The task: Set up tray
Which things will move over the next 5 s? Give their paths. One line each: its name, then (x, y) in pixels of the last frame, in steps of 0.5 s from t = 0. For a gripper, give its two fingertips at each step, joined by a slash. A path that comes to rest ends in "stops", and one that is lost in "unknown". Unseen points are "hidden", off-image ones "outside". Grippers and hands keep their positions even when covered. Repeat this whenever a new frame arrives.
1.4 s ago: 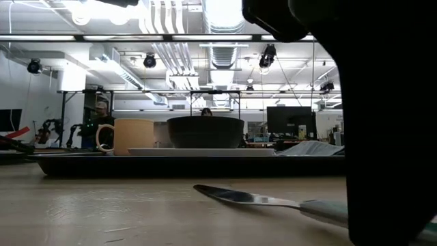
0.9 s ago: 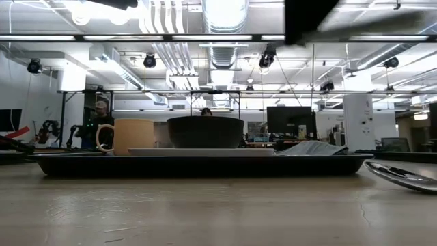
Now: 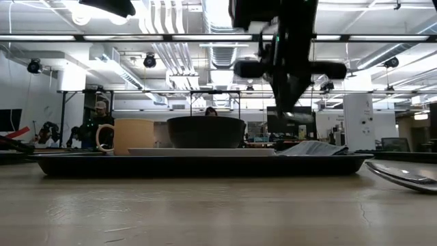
table knife with green handle: (291, 115) (291, 130) (292, 144) (292, 153) stops
spoon with green handle: (414, 180) (414, 180) (414, 180) (414, 180) (414, 180) (414, 180) (414, 180) (412, 170) (407, 145) (369, 122) (308, 117)
robot's right gripper: (283, 117)/(283, 117) (302, 150)/(302, 150) (296, 154)/(297, 154) (297, 159)/(297, 159) (287, 154)/(297, 154) (298, 117)/(307, 116) outside outside outside (363, 97)/(365, 96) (287, 120)/(288, 120)

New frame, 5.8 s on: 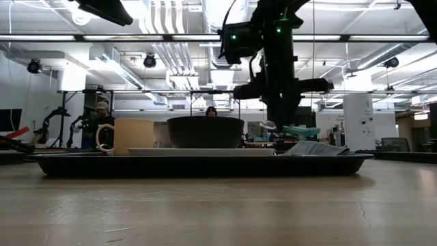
spoon with green handle: (290, 128) (302, 144) (309, 151) (312, 152) stops
robot's left gripper: (126, 22)/(133, 22) (126, 22)/(132, 22) (125, 23)/(132, 22) (125, 23)/(132, 23) (125, 23)/(132, 23) (125, 17)/(133, 16) (133, 27)/(144, 28) (154, 28)/(165, 30) (148, 44)/(161, 45) (130, 66)/(142, 67) (112, 73)/(121, 68)
robot's right gripper: (283, 130)/(284, 130) (295, 145)/(296, 145) (300, 154)/(301, 154) (306, 159)/(308, 159) (299, 151)/(309, 149) (291, 76)/(298, 77) (320, 52)/(328, 55) (323, 49)/(325, 54) (331, 52)/(330, 57) (335, 50)/(331, 55) (334, 45)/(330, 50)

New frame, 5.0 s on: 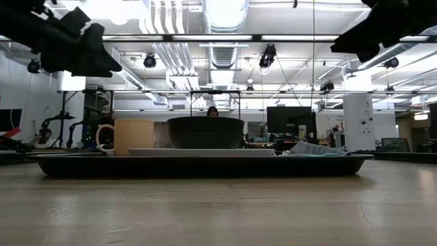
robot's left gripper: (112, 73)/(121, 68) (106, 82)/(115, 78) (105, 89)/(113, 85) (101, 101)/(109, 97) (101, 97)/(109, 92) (98, 87)/(106, 81) (98, 81)/(107, 75) (98, 86)/(107, 81) stops
robot's right gripper: (334, 45)/(330, 50) (326, 55)/(325, 60) (326, 79)/(327, 82) (326, 81)/(327, 84) (326, 82)/(327, 85) (326, 82)/(327, 85) (326, 82)/(327, 85) (327, 80)/(327, 83) (334, 44)/(330, 49) (341, 39)/(336, 45) (361, 9)/(350, 18)

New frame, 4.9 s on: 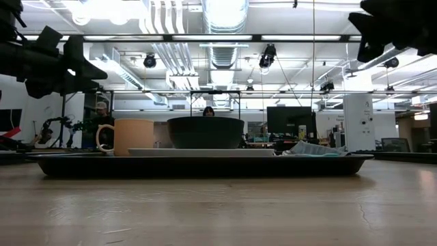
robot's right gripper: (357, 9)/(347, 18) (371, 3)/(357, 14) (369, 21)/(358, 30) (351, 73)/(348, 78) (349, 102)/(348, 105) (349, 111)/(348, 112) (347, 92)/(346, 94) (347, 89)/(348, 90) (347, 90)/(348, 90) (346, 87)/(347, 89) (346, 85)/(347, 87)

